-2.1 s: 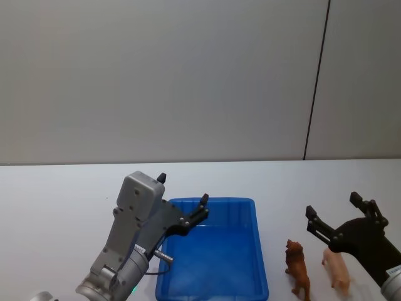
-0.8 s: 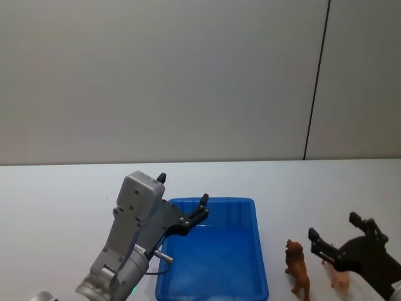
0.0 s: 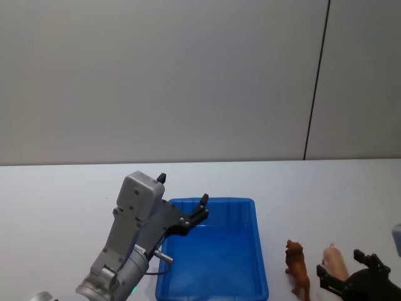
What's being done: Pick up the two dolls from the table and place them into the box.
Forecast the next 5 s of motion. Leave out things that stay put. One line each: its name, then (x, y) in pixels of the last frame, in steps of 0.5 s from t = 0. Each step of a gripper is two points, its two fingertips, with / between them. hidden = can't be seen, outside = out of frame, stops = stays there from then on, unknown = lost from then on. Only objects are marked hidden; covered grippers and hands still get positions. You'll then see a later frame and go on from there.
pink toy pig: (337, 270) (337, 270) (337, 268) (331, 251) (310, 216) (265, 208) (230, 239) (224, 268) stops
right gripper: (320, 268)/(357, 253) (319, 280)/(355, 266) (327, 281)/(351, 272) (331, 264)/(347, 258) (310, 229)/(327, 222) (265, 221)/(281, 211) (227, 235)/(248, 220) (228, 243)/(257, 222) (258, 247)/(290, 226) (280, 254)/(314, 239) (288, 259)/(320, 249)

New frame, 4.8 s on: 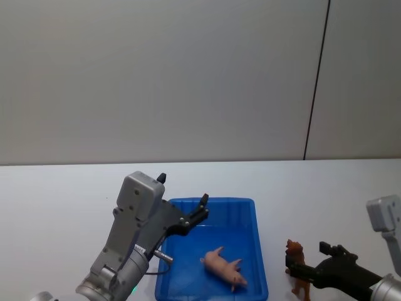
pink toy pig: (224, 268) (224, 268) (224, 268) (224, 268) (224, 268) (210, 270) (197, 271) stops
brown toy lion: (298, 268) (298, 268) (299, 265) (296, 251) (273, 221) (249, 238) (236, 262) (233, 267) stops
left gripper: (164, 175)/(206, 196) (164, 175)/(206, 196) (164, 175)/(206, 196) (164, 175)/(206, 196) (164, 175)/(206, 196) (164, 175)/(206, 196) (164, 175)/(206, 196) (164, 175)/(206, 196) (157, 176)/(200, 198) (123, 191)/(166, 211) (104, 216)/(148, 234)
right gripper: (288, 259)/(321, 246) (288, 260)/(317, 252) (289, 257)/(308, 253) (286, 242)/(304, 239) (264, 213)/(281, 208) (235, 207)/(256, 199) (227, 212)/(255, 199) (251, 213)/(283, 199) (270, 216)/(302, 201) (277, 218)/(308, 202) (278, 218)/(310, 202)

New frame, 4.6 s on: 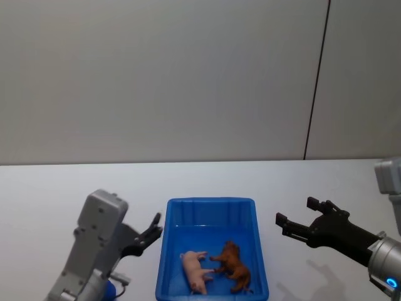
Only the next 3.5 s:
round blue toy: (103, 292) (103, 292) (103, 292) (103, 292) (101, 292) (106, 278) (126, 245) (146, 211)
left gripper: (115, 195)/(159, 214) (102, 222)/(145, 239) (89, 249)/(132, 263) (80, 269)/(123, 281) (81, 278)/(118, 287) (96, 269)/(121, 274) (117, 235)/(140, 241) (138, 201)/(160, 208)

